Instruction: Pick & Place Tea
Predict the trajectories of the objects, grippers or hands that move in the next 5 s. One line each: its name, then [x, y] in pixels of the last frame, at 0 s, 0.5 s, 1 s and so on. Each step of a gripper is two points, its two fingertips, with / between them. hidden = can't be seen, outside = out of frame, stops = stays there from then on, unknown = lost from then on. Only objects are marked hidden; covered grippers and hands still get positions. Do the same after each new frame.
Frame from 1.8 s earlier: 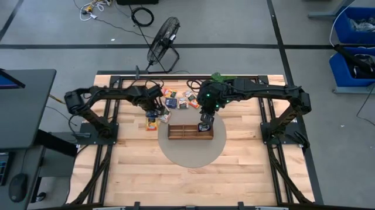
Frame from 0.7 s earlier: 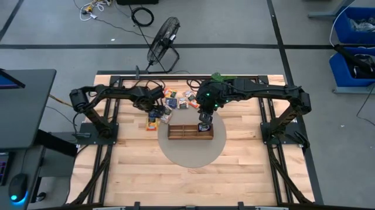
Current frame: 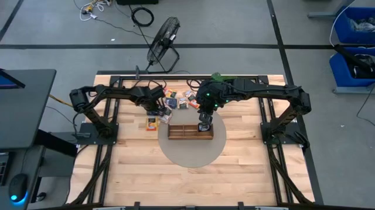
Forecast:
dark blue tea packet: [152, 111] [152, 111] [152, 111] [152, 111] [153, 109] [156, 88] [157, 68] [158, 62] [163, 64] [166, 65] [169, 65]
robot's left gripper: [154, 110]/[154, 110] [149, 108]/[154, 110] [146, 103]/[154, 111] [146, 107]/[153, 114] [149, 108]/[150, 108] [158, 87]/[159, 88] [159, 65]/[159, 65] [157, 62]/[157, 62] [166, 64]/[166, 64] [167, 64]/[167, 65] [172, 67]/[172, 67]
robot's right gripper: [198, 113]/[199, 109] [198, 113]/[199, 109] [197, 112]/[198, 108] [196, 112]/[197, 108] [196, 112]/[197, 108] [191, 108]/[193, 105] [173, 89]/[175, 86] [174, 74]/[177, 67] stops

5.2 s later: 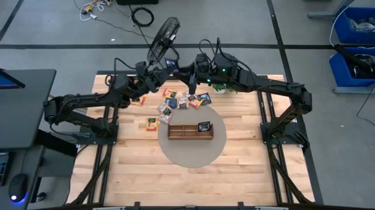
dark blue tea packet: [172, 65] [173, 65] [173, 66] [173, 65] [173, 66] [173, 66] [173, 66] [175, 66] [185, 68] [198, 79] [194, 85]
robot's left gripper: [174, 67]/[174, 67] [175, 67]/[175, 67] [176, 68]/[176, 68] [175, 67]/[175, 67] [175, 67]/[175, 67] [175, 67]/[175, 67] [175, 68]/[175, 68] [176, 68]/[175, 69] [178, 72]/[176, 74] [182, 82]/[180, 77] [183, 93]/[183, 87]
robot's right gripper: [173, 74]/[175, 70] [174, 75]/[174, 75] [175, 79]/[176, 79] [181, 73]/[183, 68] [181, 71]/[183, 65] [178, 72]/[180, 68] [178, 70]/[178, 67] [178, 70]/[178, 70] [193, 69]/[193, 69] [201, 83]/[201, 83] [188, 96]/[188, 96]

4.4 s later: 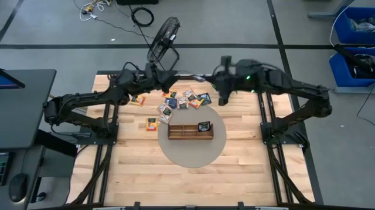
dark blue tea packet: [199, 78] [195, 84] [190, 90] [186, 94] [185, 91] [185, 90] [186, 88] [185, 87] [185, 87] [185, 88] [188, 90]
robot's left gripper: [181, 77]/[178, 72] [183, 90]/[183, 84] [184, 97]/[184, 92] [184, 95]/[184, 95] [183, 90]/[183, 90] [183, 89]/[183, 89] [183, 87]/[183, 87] stops
robot's right gripper: [204, 80]/[204, 80] [190, 96]/[190, 96] [188, 95]/[188, 95] [188, 95]/[188, 95] [188, 95]/[188, 95] [189, 93]/[189, 92] [199, 82]/[201, 74] [194, 86]/[196, 78] [188, 88]/[189, 82] [185, 86]/[186, 84] [186, 85]/[186, 85]

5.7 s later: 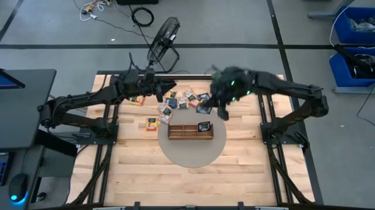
dark blue tea packet: [204, 107] [204, 122] [204, 127] stops
robot's left gripper: [175, 82]/[177, 84] [174, 78]/[176, 80] [174, 78]/[175, 80] [173, 77]/[175, 79] [173, 77]/[175, 79] [173, 77]/[175, 79] [173, 77]/[175, 79] [173, 79]/[175, 80] [169, 86]/[175, 88] [168, 95]/[175, 100] [168, 100]/[173, 107]
robot's right gripper: [204, 107]/[204, 107] [204, 121]/[204, 121] [204, 125]/[204, 125] [204, 127]/[204, 126] [203, 127]/[203, 127] [203, 128]/[203, 127] [204, 127]/[204, 125] [203, 126]/[203, 120] [195, 112]/[196, 105] [193, 105]/[194, 98] [193, 105]/[195, 99]

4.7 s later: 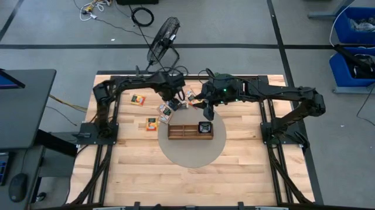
dark blue tea packet: [172, 103] [173, 105] [173, 107] [174, 108] [173, 105] [179, 108] [184, 111] [186, 113] [187, 113] [192, 114] [202, 122]
robot's left gripper: [168, 98]/[174, 105] [168, 100]/[173, 107] [170, 103]/[173, 108] [171, 105]/[171, 105] [174, 101]/[174, 101] [179, 108]/[179, 109] [185, 113]/[185, 114] [186, 113]/[186, 113] [187, 113]/[187, 113] [187, 109]/[187, 111] [186, 96]/[188, 100]
robot's right gripper: [193, 105]/[195, 98] [193, 105]/[195, 99] [193, 105]/[194, 98] [193, 105]/[194, 98] [193, 108]/[194, 101] [192, 108]/[192, 99] [192, 113]/[190, 104] [192, 114]/[191, 108] [192, 112]/[192, 112] [196, 113]/[196, 113] [207, 118]/[207, 118]

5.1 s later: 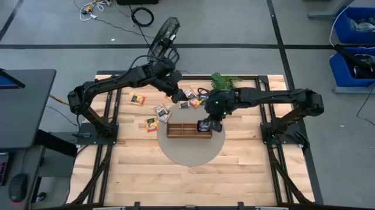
robot's left gripper: [185, 96]/[188, 99] [185, 95]/[188, 99] [184, 96]/[187, 100] [184, 96]/[186, 101] [184, 96]/[186, 101] [184, 97]/[186, 101] [181, 99]/[183, 103] [181, 100]/[184, 104] [182, 104]/[184, 109] [180, 102]/[182, 106] [179, 102]/[181, 106]
robot's right gripper: [207, 120]/[207, 120] [206, 123]/[206, 123] [205, 123]/[205, 123] [205, 124]/[205, 123] [205, 127]/[206, 122] [202, 106]/[203, 99] [202, 96]/[202, 87] [205, 102]/[203, 95] [206, 99]/[205, 92] [203, 100]/[202, 94] [204, 100]/[203, 94]

